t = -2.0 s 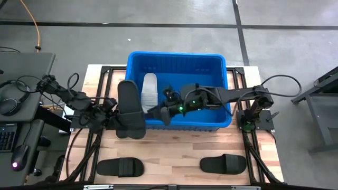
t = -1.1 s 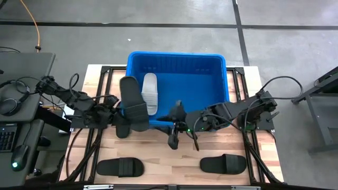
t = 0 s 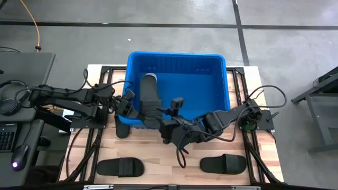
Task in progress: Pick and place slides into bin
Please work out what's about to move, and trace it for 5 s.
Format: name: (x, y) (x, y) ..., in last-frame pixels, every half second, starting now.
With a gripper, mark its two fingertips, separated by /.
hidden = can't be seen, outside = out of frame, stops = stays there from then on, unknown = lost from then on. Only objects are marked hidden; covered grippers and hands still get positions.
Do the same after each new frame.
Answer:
black slide sandal: (151, 102) (151, 101) (151, 99) (152, 100) (155, 101) (161, 101) (166, 100) (169, 91) (172, 82) (168, 84) (167, 84)
robot's left gripper: (144, 119)/(144, 118) (146, 116)/(146, 116) (145, 117)/(145, 116) (145, 117)/(145, 117) (146, 117)/(145, 117) (146, 121)/(145, 121) (140, 112)/(134, 112) (119, 98)/(107, 98) stops
robot's right gripper: (155, 116)/(157, 109) (157, 118)/(158, 111) (157, 114)/(159, 107) (157, 111)/(158, 104) (157, 104)/(157, 104) (163, 102)/(163, 102) (170, 98)/(170, 98) (169, 90)/(169, 90) (171, 80)/(171, 80) (167, 81)/(167, 81) (164, 80)/(164, 80)

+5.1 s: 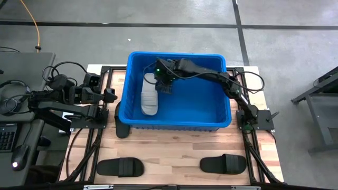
black slide sandal: (166, 84) (166, 85) (167, 87) (168, 92) (169, 98) stops
robot's left gripper: (117, 98)/(104, 97) (117, 98)/(104, 98) (116, 99)/(104, 99) (116, 99)/(103, 99) (116, 99)/(103, 100) (122, 103)/(113, 105) (123, 106)/(114, 109) (129, 109)/(121, 112) (125, 103)/(119, 108) (118, 99)/(115, 104) (115, 95)/(112, 101)
robot's right gripper: (163, 79)/(163, 79) (166, 84)/(166, 84) (167, 92)/(167, 91) (171, 102)/(171, 101) (174, 100)/(175, 96) (178, 85)/(180, 81) (187, 79)/(189, 75) (191, 89)/(194, 84) (193, 105)/(196, 100) (196, 114)/(200, 110) (196, 146)/(200, 142)

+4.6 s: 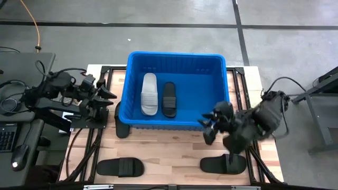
robot's left gripper: (117, 97)/(114, 103) (115, 95)/(112, 100) (116, 87)/(115, 91) (116, 82)/(115, 86) (115, 81)/(114, 86) (114, 78)/(114, 82) (115, 80)/(115, 85) (116, 85)/(116, 91) (112, 94)/(113, 100) (108, 102)/(108, 109) (102, 105)/(103, 111)
robot's right gripper: (197, 121)/(201, 116) (196, 150)/(199, 146) (186, 148)/(190, 144) (189, 157)/(193, 155) (195, 165)/(200, 164) (210, 176)/(216, 175) (212, 182)/(218, 181) (203, 171)/(208, 170) (203, 169)/(208, 168) (208, 175)/(213, 174) (208, 178)/(213, 177)

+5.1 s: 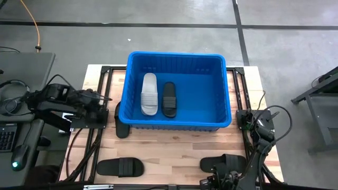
robot's left gripper: (102, 107)/(103, 112) (105, 117)/(105, 119) (61, 88)/(60, 89) (72, 102)/(71, 102) (78, 125)/(77, 125) (110, 146)/(109, 146) (110, 145)/(110, 145) (119, 131)/(119, 132) (115, 129)/(115, 129) (115, 120)/(117, 127) (115, 121)/(116, 128)
robot's right gripper: (208, 178)/(213, 177) (208, 179)/(213, 177) (207, 176)/(212, 175) (206, 174)/(210, 172) (204, 173)/(208, 170) (200, 170)/(205, 166) (201, 170)/(205, 167) (199, 168)/(204, 165) (199, 169)/(204, 165) (200, 170)/(204, 166) (201, 171)/(205, 168)

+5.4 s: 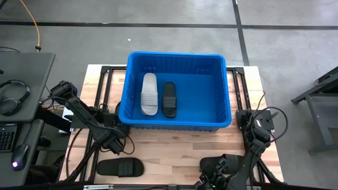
robot's left gripper: (113, 127)/(112, 131) (107, 144)/(106, 148) (107, 122)/(107, 126) (92, 90)/(90, 91) (92, 64)/(89, 64) (97, 78)/(95, 80) (103, 106)/(101, 108) (109, 115)/(108, 119) (112, 123)/(112, 127) (114, 127)/(114, 131) (120, 130)/(120, 131)
robot's right gripper: (200, 170)/(204, 167) (198, 169)/(202, 165) (191, 160)/(196, 157) (188, 155)/(193, 152) (186, 151)/(190, 149) (185, 150)/(190, 148) (185, 150)/(190, 148) (185, 151)/(190, 148) (185, 151)/(190, 148) (185, 152)/(189, 149) (188, 159)/(192, 155)

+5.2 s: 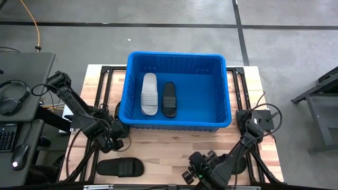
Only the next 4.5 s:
black slide sandal: (122, 119) (119, 124) (117, 129) (116, 133) (116, 137) stops
robot's left gripper: (123, 134)/(123, 134) (121, 133)/(122, 133) (117, 144)/(117, 144) (113, 157)/(113, 157) (113, 159)/(113, 159) (109, 141)/(110, 144) (109, 132)/(111, 138) (113, 133)/(114, 139) (111, 130)/(113, 137) (113, 133)/(113, 133)
robot's right gripper: (190, 163)/(194, 159) (191, 164)/(195, 160) (189, 161)/(194, 158) (186, 156)/(191, 154) (186, 156)/(190, 153) (184, 154)/(189, 151) (185, 154)/(189, 151) (184, 154)/(189, 151) (184, 163)/(188, 160) (182, 163)/(186, 160)

